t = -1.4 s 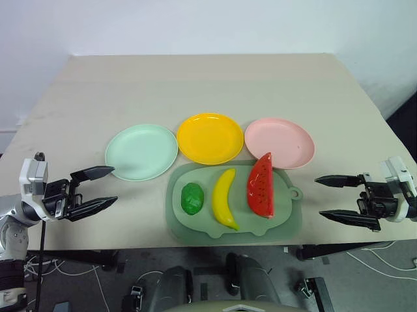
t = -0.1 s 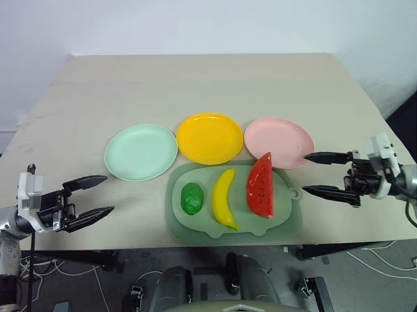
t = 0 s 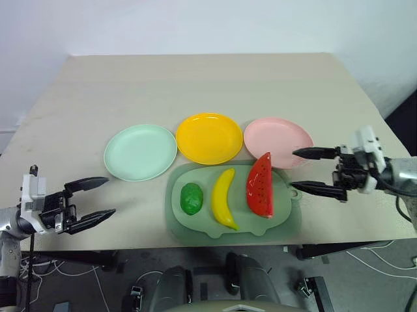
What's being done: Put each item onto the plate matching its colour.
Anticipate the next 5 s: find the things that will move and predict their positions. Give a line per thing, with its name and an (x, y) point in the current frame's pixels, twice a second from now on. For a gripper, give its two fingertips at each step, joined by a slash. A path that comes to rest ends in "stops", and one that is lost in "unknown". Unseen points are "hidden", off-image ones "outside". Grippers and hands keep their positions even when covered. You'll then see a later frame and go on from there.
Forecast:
red watermelon slice: (261, 187) (261, 189) (262, 192) (261, 199) (261, 203) (261, 208) (261, 209) (261, 208) (260, 206) (259, 179) (266, 139)
left gripper: (109, 179)/(117, 210) (114, 175)/(123, 204) (119, 171)/(129, 199) (121, 168)/(132, 195) (122, 168)/(133, 195) (122, 168)/(133, 195) (122, 168)/(134, 195) (123, 169)/(135, 196) stops
right gripper: (292, 153)/(289, 184) (285, 155)/(275, 179) (278, 157)/(260, 174) (274, 159)/(254, 175) (272, 153)/(254, 172) (271, 147)/(254, 168) (265, 169)/(271, 199) (254, 191)/(277, 224) (245, 198)/(265, 224) (244, 175)/(258, 203) (255, 134)/(261, 165)

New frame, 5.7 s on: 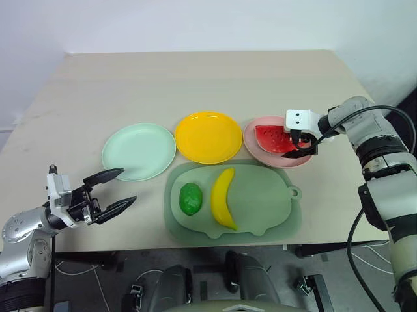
yellow banana: (222, 200) (222, 200) (222, 200) (222, 200) (222, 200) (229, 206) (233, 200) (218, 162) (207, 132) stops
left gripper: (124, 170)/(137, 196) (124, 169)/(137, 196) (125, 166)/(137, 193) (124, 175)/(136, 203) (120, 181)/(134, 210) (119, 181)/(133, 209) (119, 179)/(133, 207) (119, 179)/(133, 206) (120, 179)/(134, 206) (123, 175)/(136, 202) (126, 172)/(138, 199)
right gripper: (279, 133)/(281, 156) (277, 107)/(280, 137) (240, 140)/(252, 176) (214, 174)/(234, 202) (211, 182)/(231, 204) (217, 192)/(234, 207) (227, 188)/(238, 198) (218, 154)/(224, 164) (212, 125)/(214, 136) (236, 120)/(237, 142) (260, 115)/(259, 148)

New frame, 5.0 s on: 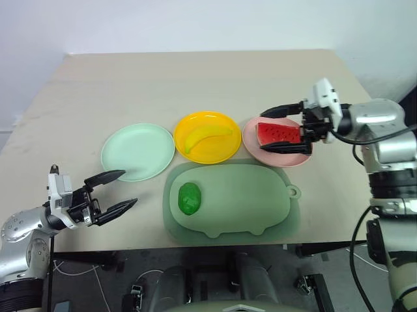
green lime: (191, 198) (191, 198) (191, 198) (192, 198) (194, 198) (196, 197) (197, 195) (176, 178) (154, 161) (142, 150) (140, 143)
left gripper: (126, 172)/(138, 199) (139, 169)/(150, 196) (152, 165)/(163, 191) (176, 166)/(188, 189) (202, 179)/(218, 201) (199, 184)/(215, 205) (197, 186)/(213, 207) (175, 169)/(192, 187) (154, 151)/(170, 167) (137, 136)/(156, 154) (124, 117)/(147, 136)
right gripper: (260, 115)/(259, 148) (284, 131)/(283, 166) (303, 147)/(301, 182) (303, 156)/(301, 192) (296, 159)/(294, 194) (295, 159)/(293, 194) (295, 159)/(291, 193) (291, 159)/(288, 193) (288, 159)/(285, 194) (285, 162)/(281, 195) (281, 157)/(278, 190)

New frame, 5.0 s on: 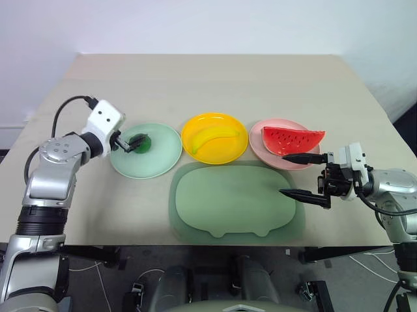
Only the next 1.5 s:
green lime: (140, 143) (152, 146) stops
left gripper: (124, 117)/(147, 136) (105, 110)/(130, 134) (87, 141)/(108, 167) (85, 153)/(104, 180)
right gripper: (281, 157)/(278, 190) (285, 156)/(281, 189) (304, 159)/(297, 191) (324, 164)/(315, 194)

